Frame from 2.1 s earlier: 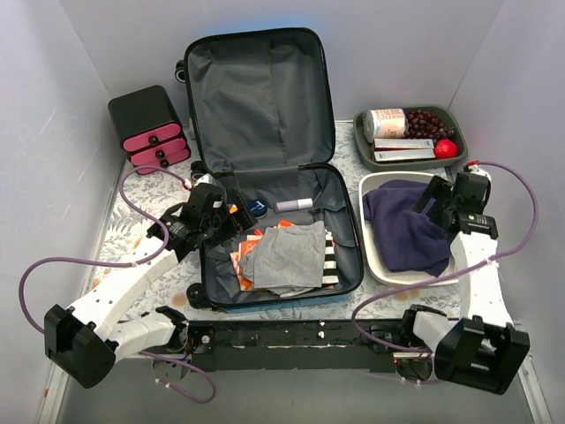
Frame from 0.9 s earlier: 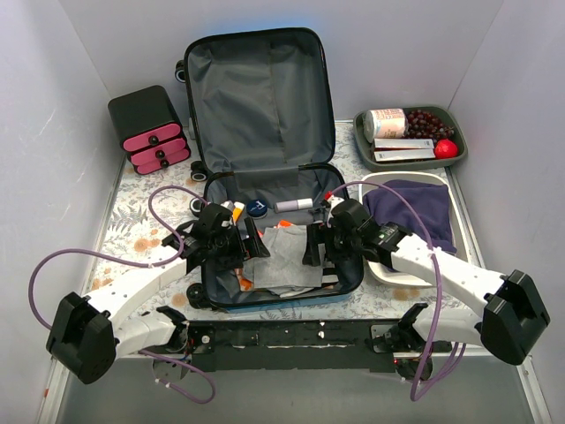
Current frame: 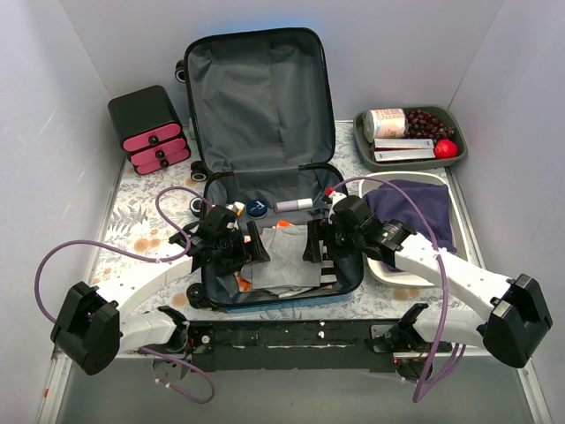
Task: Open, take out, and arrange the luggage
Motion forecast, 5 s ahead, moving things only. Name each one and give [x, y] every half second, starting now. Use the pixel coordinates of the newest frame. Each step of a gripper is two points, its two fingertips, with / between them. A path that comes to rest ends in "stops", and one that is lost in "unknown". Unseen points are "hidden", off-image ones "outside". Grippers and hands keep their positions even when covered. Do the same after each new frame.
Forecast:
grey garment: [285, 257] [285, 257] [283, 257] [283, 257] [283, 257] [282, 256] [291, 242] [330, 217] [362, 191] [394, 175] [405, 175]
robot's left gripper: [244, 267]/[269, 258] [245, 266]/[266, 258] [245, 267]/[266, 259] [245, 266]/[266, 258] [245, 266]/[266, 258] [243, 266]/[267, 257] [240, 246]/[267, 235] [232, 246]/[260, 234] [231, 247]/[260, 235] [229, 240]/[258, 228] [230, 236]/[259, 225]
robot's right gripper: [304, 257]/[328, 252] [296, 256]/[318, 251] [286, 257]/[305, 249] [289, 255]/[310, 249] [290, 254]/[303, 251] [295, 252]/[295, 252] [302, 228]/[302, 228] [344, 202]/[344, 202] [383, 179]/[383, 179] [413, 163]/[413, 163] [422, 169]/[422, 169]

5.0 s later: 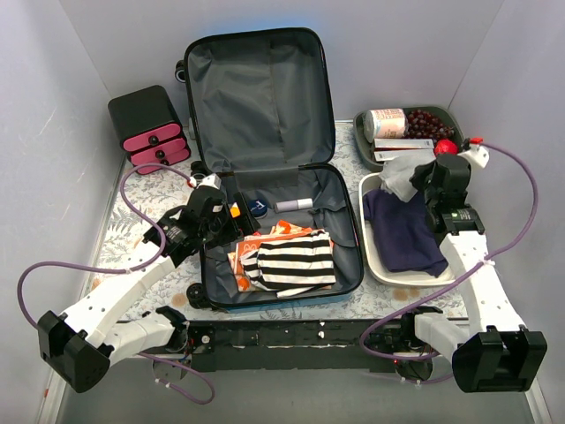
grey garment: [405, 175] [407, 202] [407, 213] [407, 218] [407, 224] [409, 224] stops
robot's left gripper: [230, 236]/[259, 225] [230, 239]/[259, 227] [229, 241]/[258, 229] [229, 243]/[257, 230] [229, 243]/[258, 230] [229, 243]/[258, 230] [230, 254]/[258, 242] [228, 260]/[255, 246] stops
robot's right gripper: [422, 168]/[422, 168] [421, 205]/[421, 205] [415, 239]/[416, 239] [410, 245]/[424, 258] [406, 215]/[430, 232] [396, 235]/[421, 253] [334, 229]/[359, 223] [307, 261]/[329, 245] [305, 256]/[330, 245] [300, 255]/[321, 246] [292, 258]/[312, 248]

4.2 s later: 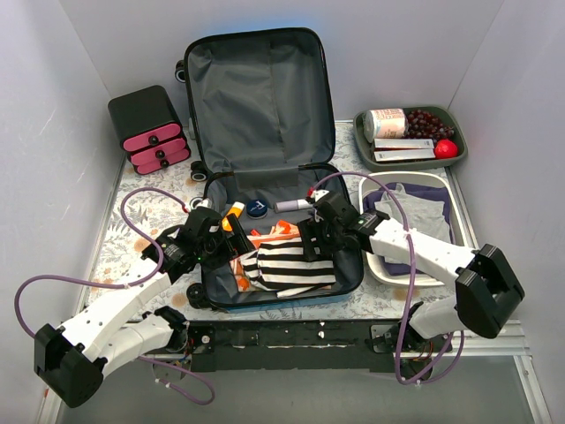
black and white striped garment: [290, 263] [288, 263] [285, 263] [283, 263] [307, 245] [332, 226] [356, 207] [373, 214] [389, 222] [400, 228] [401, 230]
robot's right gripper: [304, 254]/[328, 245] [294, 257]/[315, 248] [297, 256]/[313, 249] [306, 249]/[306, 249] [319, 223]/[319, 223] [355, 210]/[355, 210] [393, 196]/[393, 196] [419, 196]/[419, 196] [431, 223]/[431, 223] [412, 236]/[438, 246] [402, 210]/[437, 215]

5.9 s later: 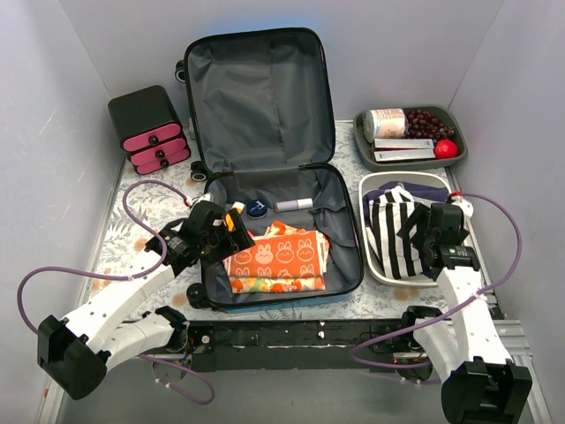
orange bunny-print towel: [277, 254] [277, 254] [277, 254] [274, 256] [272, 252] [286, 243] [298, 239] [301, 240] [301, 239] [301, 234] [315, 234]
orange floral cloth: [277, 261] [277, 261] [277, 261] [275, 261] [275, 259] [290, 253] [303, 250] stops
robot's left gripper: [224, 256]/[253, 242] [224, 257]/[253, 242] [222, 258]/[250, 242] [222, 258]/[250, 242] [221, 259]/[249, 243] [221, 260]/[249, 243] [230, 267]/[258, 252] [244, 266]/[267, 254] [253, 262]/[267, 255] [253, 259]/[271, 250] [263, 252]/[280, 244]
robot's right gripper: [405, 230]/[433, 246] [338, 227]/[366, 217] [305, 257]/[331, 248] [300, 257]/[321, 252] [307, 250]/[307, 250] [323, 224]/[323, 224] [336, 223]/[343, 221] [328, 225]/[345, 220] [333, 229]/[333, 229] [331, 207]/[331, 207] [352, 211]/[352, 211]

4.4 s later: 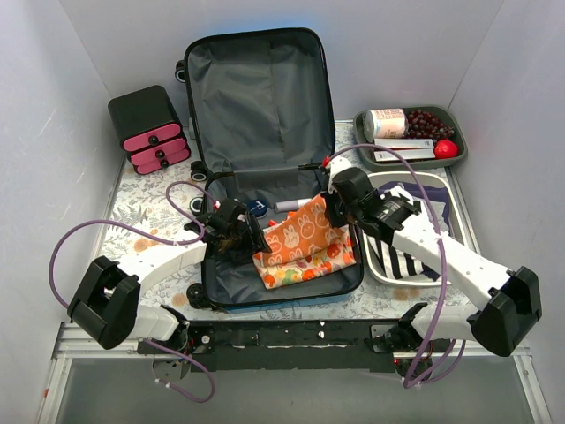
orange bunny-print towel: [299, 234] [313, 234] [321, 234] [336, 227] [371, 208] [400, 194] [405, 205] [410, 215] [411, 220] stops
robot's left gripper: [253, 259]/[270, 251] [260, 253]/[278, 244] [269, 252]/[286, 244] [268, 252]/[285, 244] [263, 253]/[281, 246] [263, 254]/[281, 246] [260, 255]/[278, 248] [256, 260]/[274, 253] stops
robot's right gripper: [327, 213]/[327, 213] [352, 209]/[352, 209] [347, 213]/[370, 206] [351, 220]/[355, 219] [385, 198]/[385, 198] [439, 199]/[439, 199] [432, 225]/[438, 232] [420, 236]/[436, 252] [400, 236]/[422, 242] [403, 248]/[421, 255] [416, 249]/[416, 249]

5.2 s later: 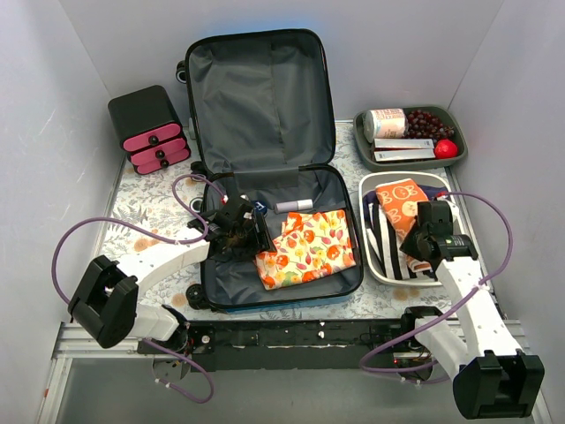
orange floral cloth: [306, 251] [306, 251] [306, 251] [306, 251] [300, 254] [286, 256] [297, 251] [297, 251] [297, 251] [296, 250] [305, 239]
robot's left gripper: [257, 257]/[275, 250] [257, 256]/[275, 249] [257, 260]/[273, 253] [262, 257]/[265, 256] [260, 254]/[262, 253] [248, 244]/[249, 243] [263, 230]/[264, 229] [264, 236]/[265, 236] [267, 238]/[269, 238] [269, 237]/[271, 237] [257, 225]/[285, 218]
robot's right gripper: [407, 249]/[407, 249] [387, 245]/[397, 252] [333, 239]/[357, 232] [317, 242]/[336, 228] [317, 246]/[317, 245] [301, 243]/[301, 243] [331, 243]/[331, 243] [325, 244]/[347, 242] [320, 245]/[338, 243] [318, 243]/[319, 243] [324, 223]/[324, 223]

